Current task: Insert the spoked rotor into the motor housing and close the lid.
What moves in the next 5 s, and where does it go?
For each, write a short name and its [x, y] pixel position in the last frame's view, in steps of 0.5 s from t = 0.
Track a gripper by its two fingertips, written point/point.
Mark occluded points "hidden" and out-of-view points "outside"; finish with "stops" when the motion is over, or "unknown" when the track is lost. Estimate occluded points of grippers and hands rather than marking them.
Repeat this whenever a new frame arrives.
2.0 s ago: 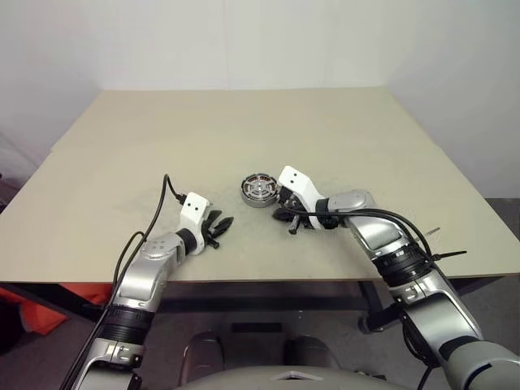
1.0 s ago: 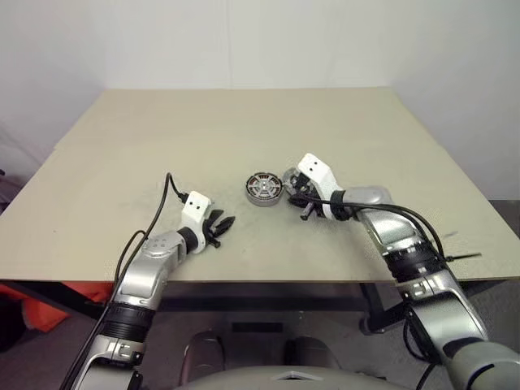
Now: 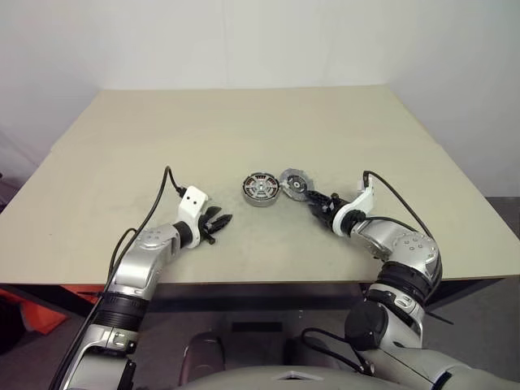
round gray lid: [297, 184] [298, 184] [296, 177] [286, 163] [280, 164] [265, 170] [258, 191] [259, 193] [259, 191] [258, 187] [258, 186]
right gripper: [304, 191]/[308, 205] [297, 183]/[301, 193] [296, 167]/[298, 176] [281, 153]/[282, 161] [273, 158]/[277, 161] [257, 162]/[261, 160] [243, 173]/[260, 170] [247, 187]/[267, 170] [244, 197]/[263, 179] [247, 189]/[263, 174] [246, 187]/[262, 172]

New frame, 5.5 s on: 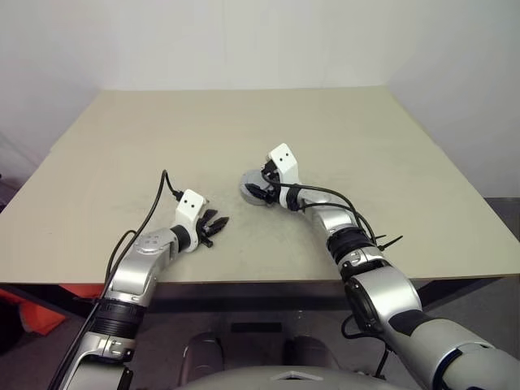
gray motor housing: [258, 188] [261, 188] [262, 189] [266, 192] [266, 192] [269, 192] [273, 193] [276, 194] [272, 194] [265, 193] [263, 191]
round gray lid: [258, 185] [261, 185] [262, 186] [266, 188] [266, 188] [269, 189] [273, 189] [276, 189] [272, 189] [265, 188] [263, 186]
left gripper: [229, 217]/[219, 210] [228, 217]/[218, 210] [228, 217]/[218, 210] [228, 217]/[217, 210] [238, 180]/[231, 181] [252, 175]/[245, 179] [258, 176]/[252, 182] [264, 178]/[259, 185] [264, 178]/[258, 186] [261, 177]/[254, 186] [247, 174]/[242, 182]
right gripper: [245, 184]/[261, 171] [248, 184]/[264, 168] [249, 186]/[262, 170] [253, 189]/[263, 172] [253, 190]/[263, 173] [262, 190]/[271, 178] [276, 190]/[283, 185] [290, 190]/[295, 193] [283, 186]/[288, 195] [264, 179]/[271, 197] [265, 177]/[271, 196]

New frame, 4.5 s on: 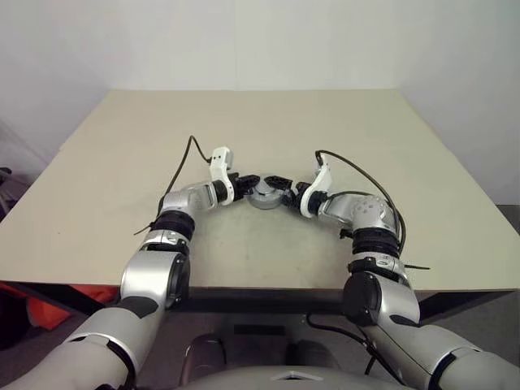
gray motor housing: [265, 193] [263, 191] [261, 189] [260, 186] [260, 178] [259, 160] [255, 159] [251, 164] [250, 164] [225, 173] [194, 182]
round gray lid: [265, 188] [263, 186] [261, 184] [260, 182] [260, 174] [259, 155] [255, 154] [251, 159] [250, 159] [225, 168] [194, 178]
left gripper: [261, 177]/[254, 186] [247, 174]/[242, 182] [234, 170]/[229, 179] [219, 170]/[214, 178] [215, 172]/[212, 180] [221, 165]/[219, 178] [233, 155]/[231, 177] [249, 144]/[246, 171] [253, 150]/[248, 171] [227, 159]/[225, 179] [193, 166]/[194, 186]
right gripper: [264, 179]/[271, 197] [265, 177]/[271, 196] [265, 176]/[271, 194] [266, 174]/[271, 192] [267, 166]/[271, 184] [268, 149]/[269, 168] [263, 148]/[264, 168] [258, 153]/[260, 172] [258, 149]/[261, 172] [271, 144]/[280, 166] [269, 147]/[279, 168]

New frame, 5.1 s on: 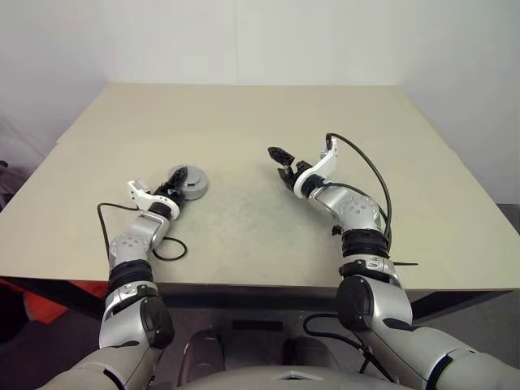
left gripper: [186, 167]/[188, 187] [132, 157]/[134, 183] [174, 141]/[151, 148] [244, 179]/[220, 167] [249, 180]/[226, 167] [252, 179]/[230, 166] [255, 180]/[233, 167] [260, 181]/[238, 168] [264, 182]/[241, 168] [261, 181]/[238, 166] [259, 178]/[236, 163]
right gripper: [268, 148]/[278, 169] [265, 152]/[275, 172] [273, 151]/[294, 154] [305, 177]/[327, 163] [305, 188]/[326, 172] [305, 183]/[326, 167] [304, 178]/[326, 162] [304, 176]/[327, 160] [306, 175]/[329, 159] [305, 174]/[327, 159] [301, 173]/[323, 159]

